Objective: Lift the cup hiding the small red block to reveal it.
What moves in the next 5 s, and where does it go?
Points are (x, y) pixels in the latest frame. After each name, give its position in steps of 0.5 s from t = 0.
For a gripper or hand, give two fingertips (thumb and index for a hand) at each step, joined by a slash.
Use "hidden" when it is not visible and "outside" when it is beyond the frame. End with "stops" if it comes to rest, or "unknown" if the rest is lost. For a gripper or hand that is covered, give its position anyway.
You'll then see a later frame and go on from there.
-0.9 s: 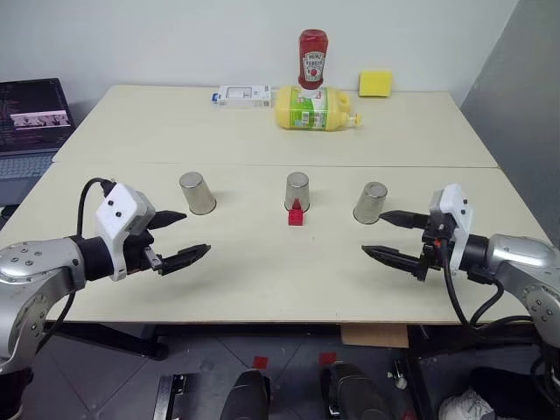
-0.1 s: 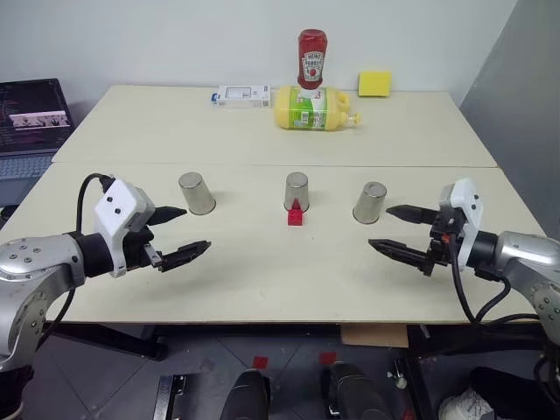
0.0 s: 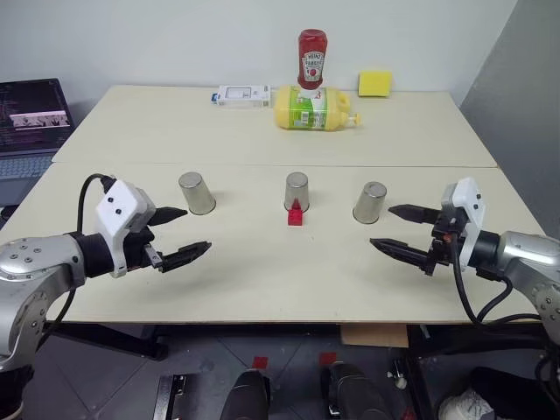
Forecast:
small red block: (296, 215) (296, 215) (296, 215) (296, 215) hidden hidden hidden hidden hidden (202, 194) (202, 194)
metal cup: (297, 192) (297, 192) (297, 192) (283, 188) (250, 177) (216, 167) (196, 187) (195, 187) (195, 187) (171, 174) (149, 182)
metal cup: (197, 193) (197, 193) (197, 193) (208, 193) (236, 193) (263, 193) (283, 191) stops
left gripper: (188, 212)/(212, 244) (194, 211)/(217, 244) (195, 213)/(218, 246) (195, 215)/(216, 249) (193, 216)/(214, 249) (192, 216)/(213, 249) (157, 189)/(188, 210) (166, 179)/(196, 193) (187, 178)/(215, 186) (163, 164)/(190, 169) (138, 170)/(165, 173)
right gripper: (388, 209)/(369, 240) (393, 209)/(374, 240) (394, 210)/(374, 241) (392, 210)/(373, 241) (391, 209)/(372, 241) (390, 208)/(371, 241) (355, 208)/(341, 245) (330, 203)/(317, 245) (323, 204)/(312, 247) (325, 202)/(313, 244) (326, 197)/(314, 238)
hand on the left: outside outside (367, 148)/(342, 140) (301, 171)/(274, 160) (261, 175)/(241, 156) (220, 179)/(207, 151) (405, 155)/(397, 145) outside outside outside outside

